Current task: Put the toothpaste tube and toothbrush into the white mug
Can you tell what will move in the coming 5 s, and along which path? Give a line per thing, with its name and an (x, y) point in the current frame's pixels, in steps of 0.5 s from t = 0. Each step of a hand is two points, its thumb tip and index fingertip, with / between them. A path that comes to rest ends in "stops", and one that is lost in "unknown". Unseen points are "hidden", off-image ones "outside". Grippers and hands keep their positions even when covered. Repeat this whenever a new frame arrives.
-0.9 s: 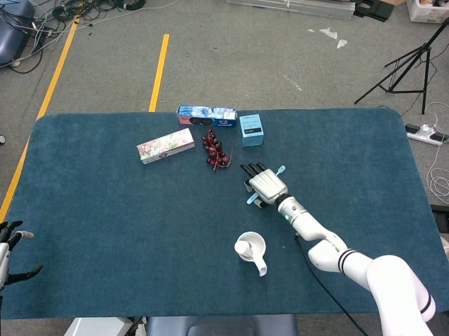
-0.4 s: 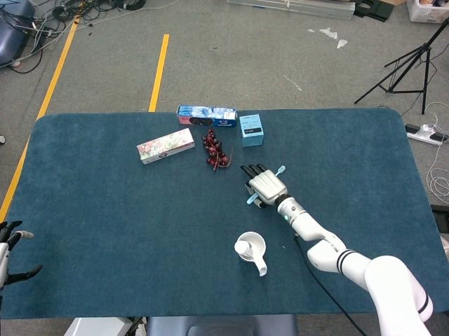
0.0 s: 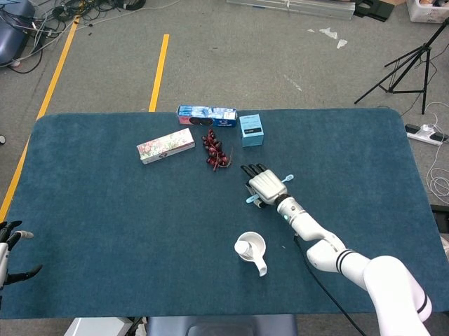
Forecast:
light blue toothbrush: (270, 189) (271, 187) (273, 183) (275, 180) (273, 182) (267, 198) (257, 223) (246, 239) (247, 242) (250, 242) (253, 242)
right robot hand: (253, 197)/(253, 194) (255, 196)/(254, 192) (258, 192)/(258, 187) (261, 190)/(261, 185) (259, 194)/(260, 187) (258, 208)/(257, 200) (253, 231)/(250, 222) (248, 243)/(243, 234) (248, 244)/(243, 237) (252, 245)/(248, 237) (255, 244)/(250, 236)

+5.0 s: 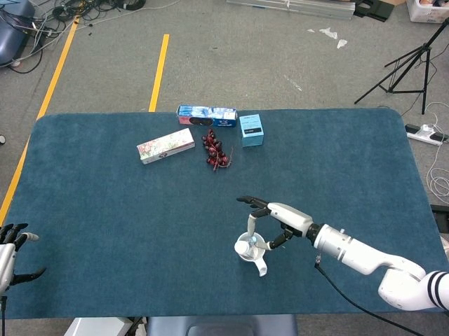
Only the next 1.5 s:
light blue toothbrush: (253, 242) (256, 258) stops
left robot hand: (46, 268)/(38, 238) (46, 267)/(38, 238) (48, 266)/(41, 237) (58, 260)/(51, 232)
right robot hand: (255, 244)/(250, 236) (262, 242)/(253, 228) (288, 235)/(279, 216) (333, 227)/(328, 207)

